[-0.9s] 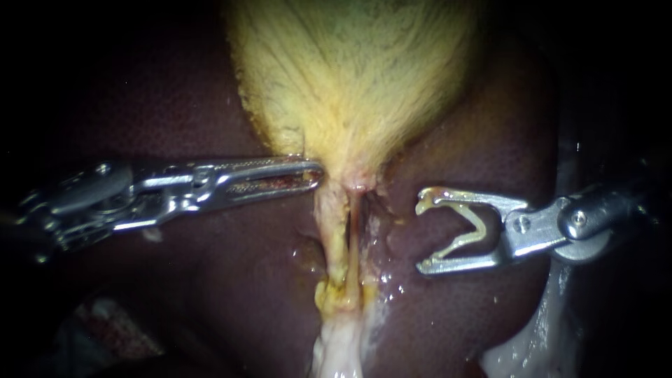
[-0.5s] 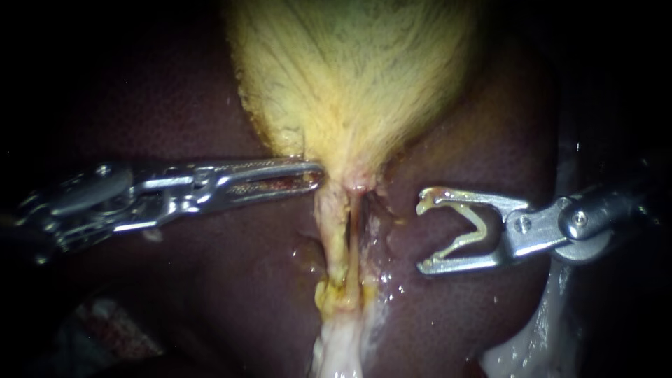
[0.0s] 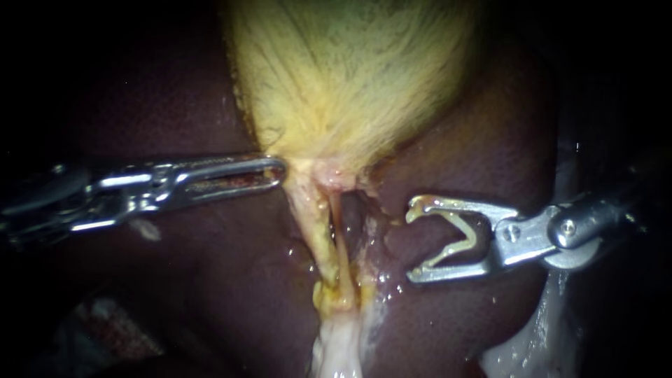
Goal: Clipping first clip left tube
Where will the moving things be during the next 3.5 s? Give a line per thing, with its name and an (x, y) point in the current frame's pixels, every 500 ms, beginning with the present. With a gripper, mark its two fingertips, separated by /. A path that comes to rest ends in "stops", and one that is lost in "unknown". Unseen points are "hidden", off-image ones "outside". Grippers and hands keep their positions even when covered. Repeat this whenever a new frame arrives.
pale V-shaped surgical clip: (443, 238) (385, 280) (369, 276) (352, 271) (345, 268) (347, 263) (339, 265) (332, 279)
left gripper: (286, 170)/(282, 165) (275, 171)/(271, 165) (275, 173)/(271, 166) (275, 174)/(271, 168) (275, 177)/(270, 170) (275, 181)/(271, 175) (279, 182)/(275, 176) (282, 177)/(278, 171)
right gripper: (410, 204)/(407, 276) (353, 247)/(353, 318) (338, 243)/(338, 312) (324, 239)/(323, 306) (318, 238)/(318, 302) (321, 234)/(321, 298) (317, 236)/(313, 300) (313, 250)/(308, 314)

